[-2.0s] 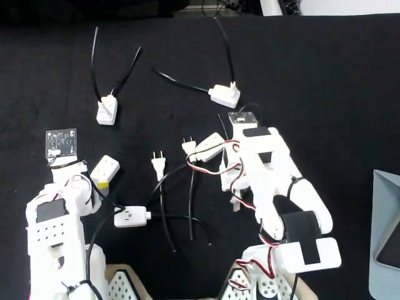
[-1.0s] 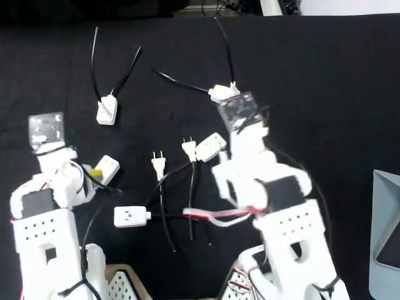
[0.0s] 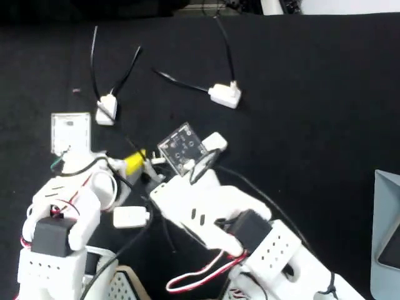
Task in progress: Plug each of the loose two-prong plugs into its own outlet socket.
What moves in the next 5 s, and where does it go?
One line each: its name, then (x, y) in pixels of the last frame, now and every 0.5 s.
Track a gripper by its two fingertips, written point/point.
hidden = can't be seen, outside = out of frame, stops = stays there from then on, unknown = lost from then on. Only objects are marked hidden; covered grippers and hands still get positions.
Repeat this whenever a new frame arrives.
white two-prong plug with black cord: (154, 174) (156, 180) hidden hidden hidden hidden hidden hidden hidden hidden (169, 93)
white outlet socket with black cord: hidden hidden (104, 171) (104, 171) (104, 171) (105, 172) (105, 171) (121, 145) (152, 104) (162, 103) (162, 103)
left gripper: (145, 150)/(107, 152) (154, 157)/(117, 155) (82, 160)/(48, 173) (79, 173)/(49, 186) (78, 178)/(49, 191) stops
right gripper: (149, 178)/(158, 171) (151, 182)/(160, 174) (145, 176)/(154, 169) (118, 172)/(126, 164) (106, 170)/(113, 162) (105, 170)/(113, 162) (105, 169)/(113, 161) (122, 143)/(131, 136) (156, 101)/(164, 95) (170, 104)/(181, 100) (178, 133)/(194, 129)

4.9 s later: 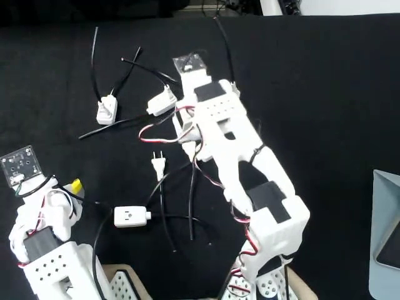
white two-prong plug with black cord: (190, 149) (190, 149) (187, 151) (193, 137) (229, 148) (256, 164) (256, 173) hidden hidden hidden hidden
right gripper: (177, 129)/(194, 124) (181, 148)/(196, 145) (182, 151)/(192, 149) (189, 137)/(199, 134) (225, 148)/(235, 148) (252, 160)/(262, 164) (252, 170)/(267, 171) (254, 180)/(263, 167) (254, 180)/(258, 166) (252, 179)/(255, 168) (251, 179)/(254, 169)

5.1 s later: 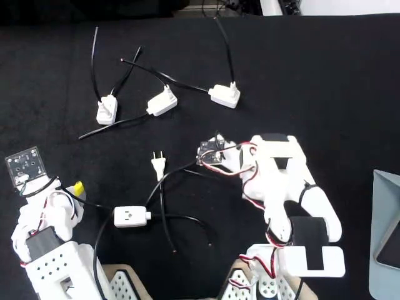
right gripper: (251, 179)/(254, 169) (251, 178)/(258, 170) (258, 181)/(266, 174) (246, 185)/(255, 179) (234, 188)/(244, 184) (227, 181)/(238, 178) (221, 181)/(239, 176) (224, 185)/(240, 180) (226, 188)/(241, 185) stops

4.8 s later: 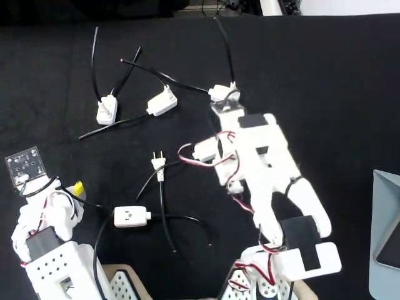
white two-prong plug with black cord: (235, 186) (233, 188) (232, 190) (234, 190) (234, 191) (234, 191) (236, 189) (242, 187) (244, 190) (245, 192) (245, 193)
right gripper: (229, 187)/(241, 183) (227, 189)/(240, 184) (225, 190)/(239, 185) (228, 192)/(240, 186) (229, 191)/(239, 186) (228, 192)/(239, 186) (230, 189)/(241, 184) (236, 189)/(246, 183) (238, 190)/(248, 185) stops

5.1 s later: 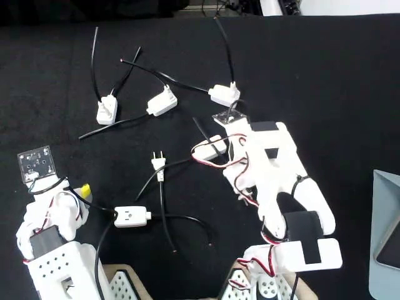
white two-prong plug with black cord: (245, 194) (245, 194) (246, 197) (246, 199) (245, 198) (245, 198) (244, 201) (243, 205) stops
right gripper: (238, 193)/(249, 187) (238, 193)/(249, 187) (238, 194)/(250, 188) (238, 194)/(251, 189) (239, 191)/(253, 186) (239, 193)/(253, 188) (236, 197)/(249, 191) (235, 199)/(249, 194) (234, 207)/(249, 201) (237, 209)/(250, 203) (238, 207)/(249, 202)

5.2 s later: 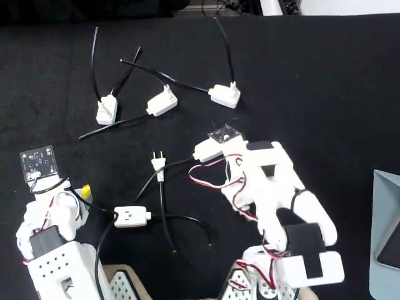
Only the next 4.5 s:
white two-prong plug with black cord: (244, 204) (246, 202) hidden (164, 173) hidden hidden hidden hidden hidden hidden
left gripper: (88, 184)/(60, 193) (88, 184)/(60, 193) (106, 160)/(72, 166) (149, 148)/(117, 146) (134, 149)/(102, 151) (119, 151)/(86, 156) (114, 158)/(82, 163) (112, 163)/(81, 167) stops
right gripper: (238, 205)/(249, 200) (241, 202)/(251, 197) (219, 197)/(228, 192) (161, 177)/(169, 169) (186, 168)/(195, 162) (211, 159)/(221, 155) (216, 152)/(225, 148) stops

